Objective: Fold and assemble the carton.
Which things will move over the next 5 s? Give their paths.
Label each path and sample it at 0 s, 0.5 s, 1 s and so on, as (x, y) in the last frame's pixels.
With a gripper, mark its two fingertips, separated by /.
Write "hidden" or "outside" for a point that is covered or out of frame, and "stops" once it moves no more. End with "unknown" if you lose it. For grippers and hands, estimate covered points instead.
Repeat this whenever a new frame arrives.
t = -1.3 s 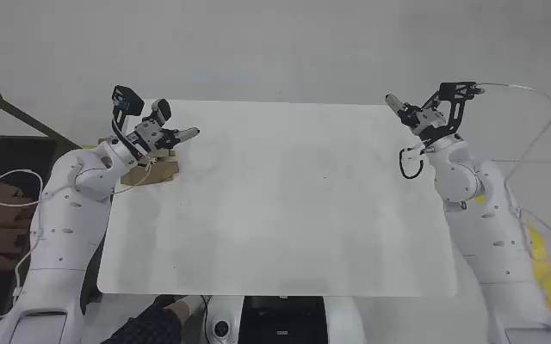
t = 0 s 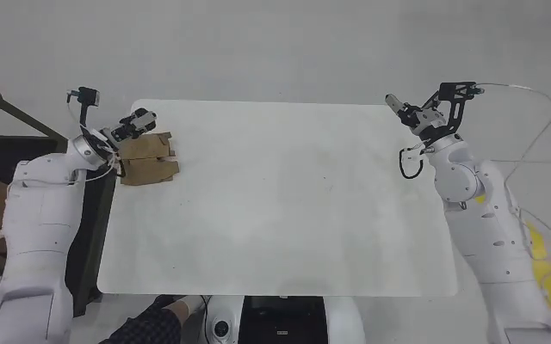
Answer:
brown cardboard carton: (142, 157) (142, 157) (142, 157) (142, 157) (142, 157) (142, 157) (143, 146) (145, 134) (146, 123) (196, 122) (239, 141)
robot's left gripper: (152, 115)/(154, 115) (106, 122)/(89, 106) (69, 139)/(55, 113) (75, 153)/(81, 122) (94, 157)/(106, 129) (104, 158)/(115, 131) (111, 147)/(114, 141) (98, 127)/(98, 126) (111, 91)/(111, 90) (173, 80)/(173, 80) (232, 99)/(232, 99)

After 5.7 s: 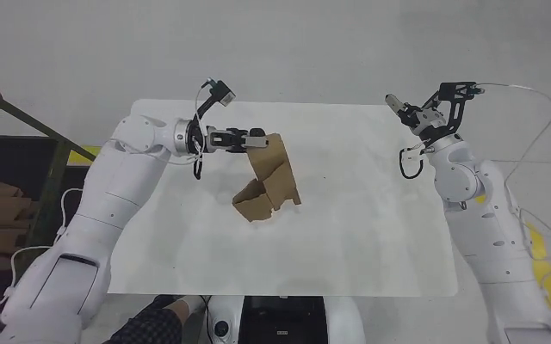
brown cardboard carton: (268, 179) (268, 180) (268, 180) (271, 182) (274, 189) (279, 195) (281, 197) (287, 190) (303, 166) (319, 141) (319, 131)
robot's left gripper: (269, 143)/(269, 143) (269, 143)/(269, 143) (269, 143)/(269, 143) (269, 143)/(269, 143) (279, 156)/(278, 156) (288, 159)/(288, 159) (291, 154)/(291, 154) (284, 147)/(279, 144) (260, 138)/(254, 135) (272, 149)/(265, 144) (287, 155)/(282, 150)
robot's right gripper: (386, 97)/(428, 94) (386, 97)/(428, 95) (381, 102)/(422, 98) (343, 159)/(363, 135) (319, 199)/(325, 161) (303, 217)/(303, 177) (292, 213)/(292, 202) (292, 209)/(292, 209) (315, 163)/(315, 163) (330, 145)/(330, 145) (317, 143)/(317, 143)

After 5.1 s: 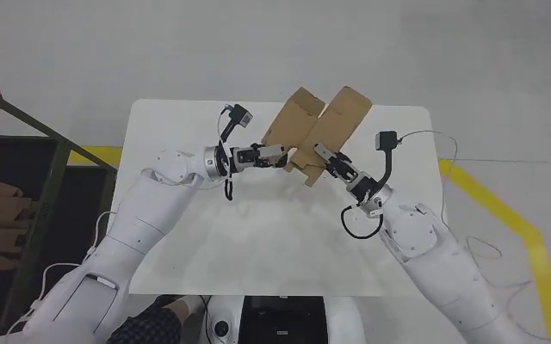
brown cardboard carton: (317, 132) (311, 138) (304, 138) (291, 165) (284, 188) (280, 196) (278, 197) (278, 196) (280, 188) (286, 175) (291, 166)
robot's left gripper: (287, 154)/(282, 149) (288, 148)/(287, 146) (279, 144)/(279, 144) (267, 165)/(267, 165) (263, 187)/(263, 187) (260, 190)/(260, 190) (259, 192)/(259, 192) (258, 190)/(258, 190) (259, 185)/(261, 187) (249, 161)/(246, 162) (253, 155)/(243, 152)
robot's right gripper: (315, 145)/(315, 145) (309, 150)/(309, 150) (323, 145)/(325, 148) (341, 155)/(336, 150) (330, 184)/(323, 173) (316, 202)/(309, 190) (308, 200)/(305, 193) (303, 206)/(301, 201) (303, 202)/(303, 202) (311, 188)/(311, 188) (313, 183)/(313, 183)

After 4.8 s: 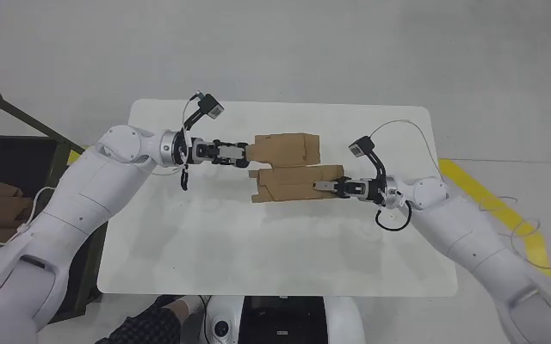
brown cardboard carton: (291, 169) (292, 163) (288, 166) (285, 166) (285, 165) (286, 163) (286, 163) (283, 161) (278, 165) (279, 173) (283, 177)
robot's left gripper: (252, 156)/(243, 154) (253, 155)/(242, 150) (255, 152)/(243, 148) (257, 149)/(249, 147) (256, 147)/(254, 150) (260, 147)/(261, 149) (263, 145)/(265, 146) (264, 146)/(264, 146) (264, 152)/(264, 152) (269, 160)/(269, 160) (274, 166)/(274, 166)
robot's right gripper: (313, 185)/(313, 185) (311, 181)/(311, 181) (307, 182)/(307, 182) (304, 184)/(304, 184) (304, 182)/(304, 182) (305, 181)/(305, 181) (305, 181)/(305, 181) (307, 178)/(306, 178) (339, 162)/(332, 157) (312, 176)/(306, 170) (305, 175)/(299, 172)

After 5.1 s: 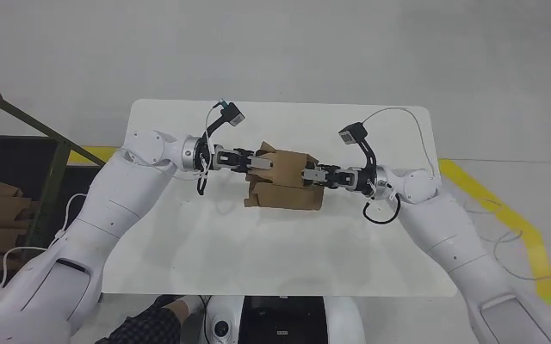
brown cardboard carton: (284, 178) (287, 179) (291, 177) (292, 178) (293, 178) (293, 181) (291, 186) (298, 177) (292, 185) (286, 192) (288, 190)
robot's left gripper: (274, 165)/(274, 165) (275, 168)/(275, 168) (274, 167)/(274, 167) (270, 164)/(267, 163) (270, 166)/(259, 166) (280, 173)/(271, 175) (285, 175)/(280, 179) (275, 166)/(265, 167) (267, 160)/(258, 158) stops
robot's right gripper: (304, 174)/(297, 172) (300, 172)/(294, 172) (296, 172)/(296, 172) (297, 172)/(297, 172) (295, 172)/(295, 172) (291, 174)/(291, 174) (289, 178)/(289, 178) (298, 170)/(298, 170) (290, 186)/(290, 186) (281, 192)/(281, 192) (286, 184)/(286, 184)

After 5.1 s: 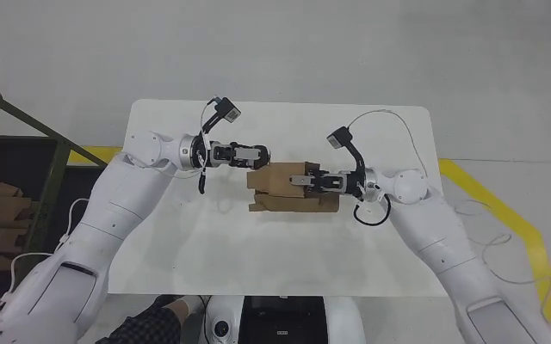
brown cardboard carton: (290, 187) (303, 165) (306, 151) (303, 149) (300, 147) (302, 148) (308, 151) (299, 165) (297, 168) stops
robot's left gripper: (269, 158)/(259, 154) (272, 169)/(264, 166) (278, 176)/(270, 174) (282, 178)/(276, 175) (283, 175)/(277, 171) (281, 174)/(274, 169) (264, 159)/(253, 152) (269, 163)/(260, 156) stops
robot's right gripper: (290, 180)/(290, 180) (303, 157)/(303, 157) (306, 143)/(306, 143) (300, 146)/(300, 146) (294, 154)/(294, 154) (300, 147)/(300, 147) (314, 146)/(314, 146) (301, 162)/(301, 161) (294, 168)/(293, 168) (288, 174)/(288, 174) (292, 166)/(292, 166)

